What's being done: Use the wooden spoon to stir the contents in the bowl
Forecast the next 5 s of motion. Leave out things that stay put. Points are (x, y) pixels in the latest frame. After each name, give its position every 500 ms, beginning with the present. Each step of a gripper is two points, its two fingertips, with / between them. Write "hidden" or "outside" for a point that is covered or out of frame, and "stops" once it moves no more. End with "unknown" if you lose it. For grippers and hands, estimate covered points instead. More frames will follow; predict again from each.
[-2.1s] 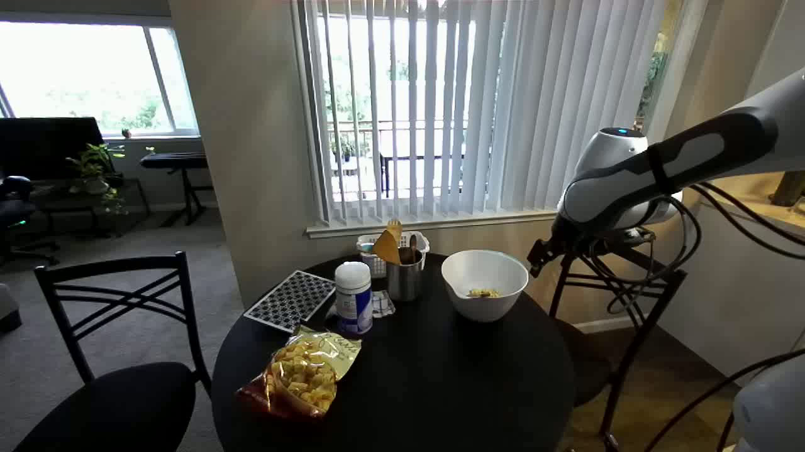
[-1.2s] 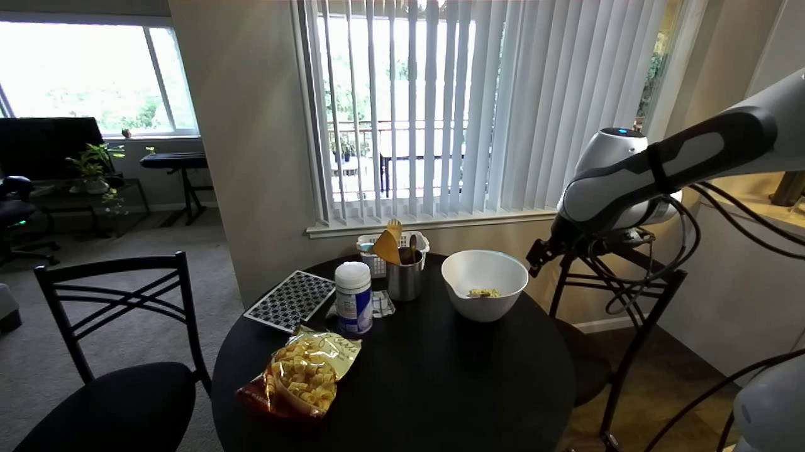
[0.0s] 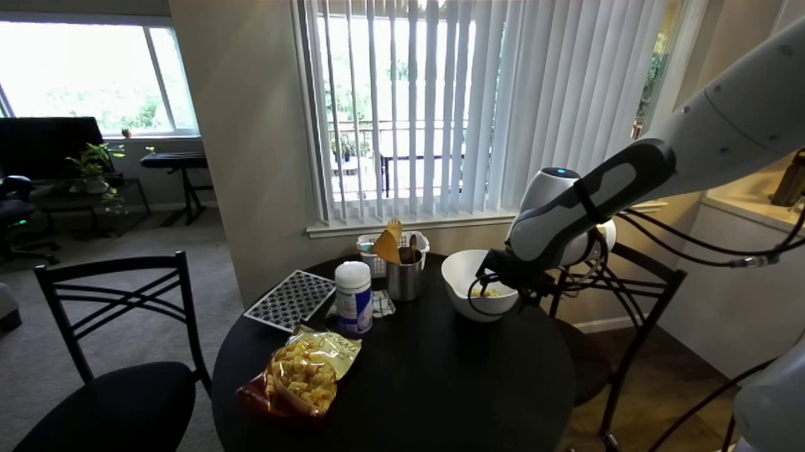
gripper: (518, 311)/(484, 294) (516, 310)/(492, 288) (515, 310)/(492, 289) (508, 314)/(494, 289) (492, 315)/(491, 287) (479, 299)/(485, 271) (465, 318)/(466, 288) (478, 313)/(475, 283) (485, 305)/(483, 276) stops

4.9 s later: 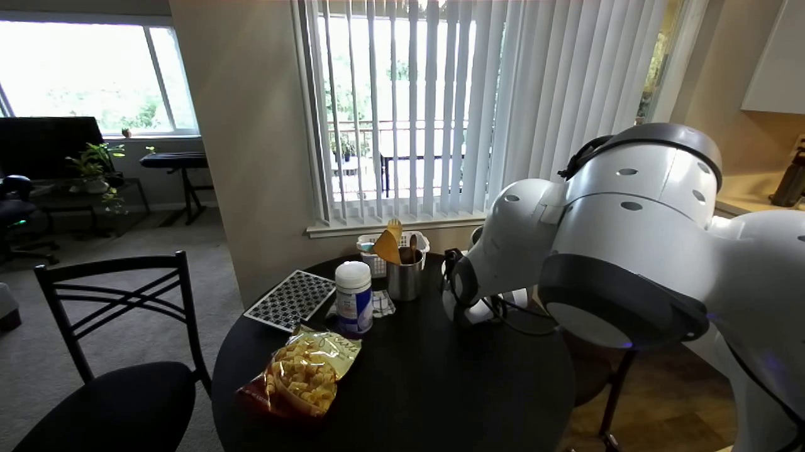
wooden spoon: hidden hidden hidden (488, 264) (497, 258) (498, 268) (491, 274) (475, 276) (466, 276) (477, 277) (495, 278)
gripper: (485, 300)/(483, 279) (485, 289)/(485, 281) (486, 279)/(486, 275) (494, 258)/(494, 255) (507, 234)/(508, 232) (510, 247)/(512, 245) (499, 257)/(502, 256) (480, 256)/(483, 255) (472, 255)/(475, 254) (481, 250)/(483, 249) (506, 255)/(508, 253)

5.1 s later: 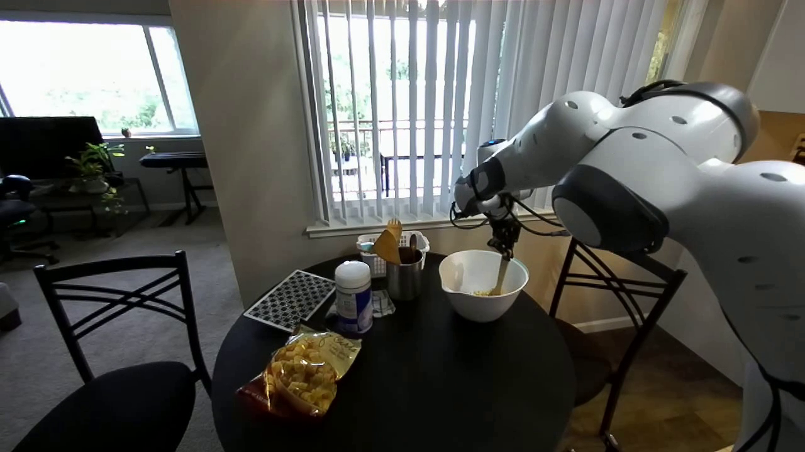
wooden spoon: (499, 279) (489, 282) (468, 282) (457, 280) (462, 277) (485, 276) (484, 276) (463, 277) (465, 276) (474, 274) (482, 275)
white mixing bowl with teal handle: (483, 284) (482, 285) (478, 288) (467, 290) (465, 289) (469, 283) stops
gripper: (508, 260)/(511, 258) (500, 265)/(501, 262) (477, 263)/(478, 261) (466, 258)/(467, 256) (477, 250)/(478, 248) (499, 248)/(500, 246) (497, 257)/(497, 255) (472, 259)/(472, 257) (459, 253)/(460, 250) (484, 248)/(485, 246) (497, 253)/(497, 250)

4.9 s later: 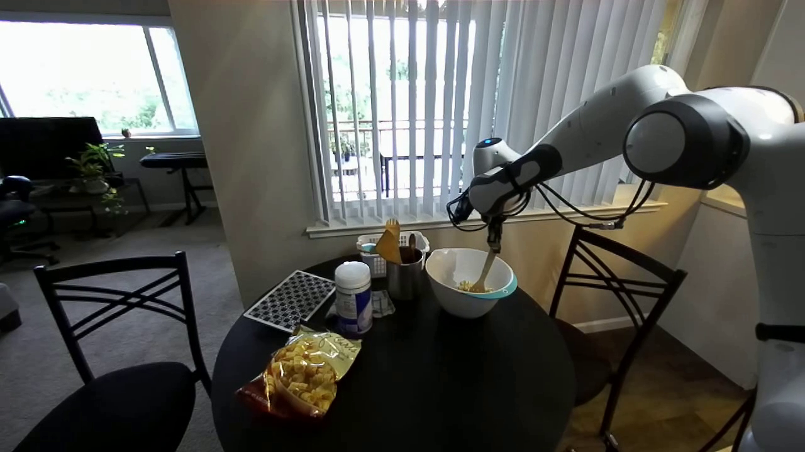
wooden spoon: (483, 275) (470, 275) (453, 273) (463, 266) (481, 265) (480, 268) (469, 269) (460, 269) (460, 269) (470, 271) (479, 272)
gripper: (498, 252)/(498, 250) (481, 256)/(481, 254) (457, 253)/(458, 251) (465, 241)/(467, 239) (490, 240)/(492, 238) (488, 246)/(489, 243) (472, 247)/(472, 245) (464, 248)/(465, 246) (483, 233)/(484, 231) (502, 239)/(504, 236) (488, 253)/(489, 251)

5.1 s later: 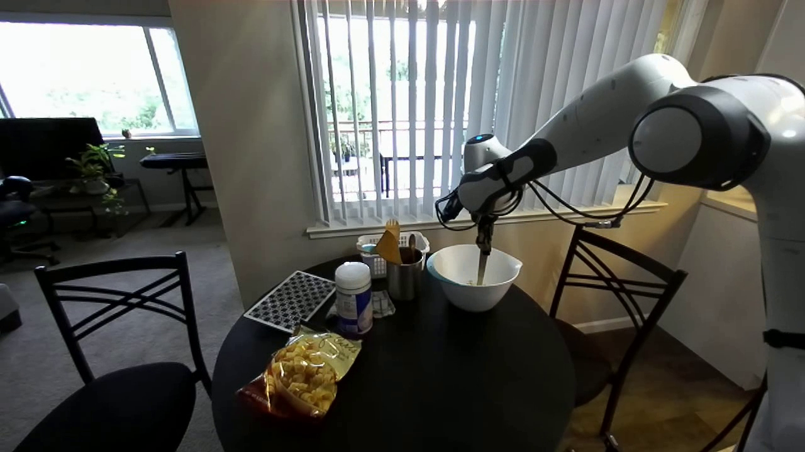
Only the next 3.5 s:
wooden spoon: (481, 272) (475, 271) (470, 270) (476, 277) (481, 285) (482, 291) stops
gripper: (487, 254)/(488, 251) (474, 255)/(476, 253) (479, 250)/(481, 248) (493, 255)/(494, 252) (491, 264)/(492, 256) (494, 270)/(497, 254) (495, 256)/(500, 238) (496, 255)/(501, 237)

